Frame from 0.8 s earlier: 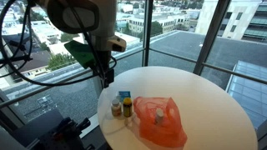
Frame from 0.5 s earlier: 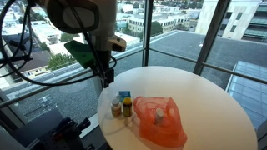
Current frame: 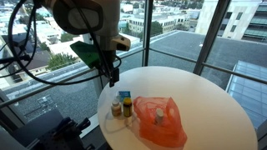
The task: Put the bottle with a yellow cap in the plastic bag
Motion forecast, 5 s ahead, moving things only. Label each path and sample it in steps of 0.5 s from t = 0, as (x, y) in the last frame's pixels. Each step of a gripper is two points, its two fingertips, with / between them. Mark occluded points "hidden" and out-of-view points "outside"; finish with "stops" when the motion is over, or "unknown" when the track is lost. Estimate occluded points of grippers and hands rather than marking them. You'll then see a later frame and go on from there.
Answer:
dark bottle with yellow cap: (127, 107) (127, 107) (127, 107) (127, 107) (127, 107) (127, 107) (128, 103) (133, 96) (139, 89) (146, 82) (149, 89)
black robot gripper: (111, 87)/(116, 82) (125, 93)/(129, 87) (127, 98)/(131, 92) (127, 103)/(131, 97) (128, 108)/(132, 102) (128, 108)/(131, 103) (128, 102)/(131, 99) (133, 95)/(136, 91) (139, 87)/(142, 83) (146, 78)/(149, 74) (150, 86)/(153, 82)

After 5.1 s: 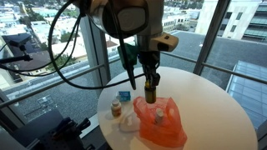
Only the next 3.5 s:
dark bottle with yellow cap: (150, 92) (150, 100) (149, 107) (150, 111) (151, 113) stops
black robot gripper: (151, 88)/(154, 84) (151, 98)/(154, 94) (150, 106)/(153, 101) (152, 110)/(155, 106) (152, 113)/(156, 108) (153, 116)/(157, 108) (151, 107)/(156, 101) (137, 96)/(143, 90)

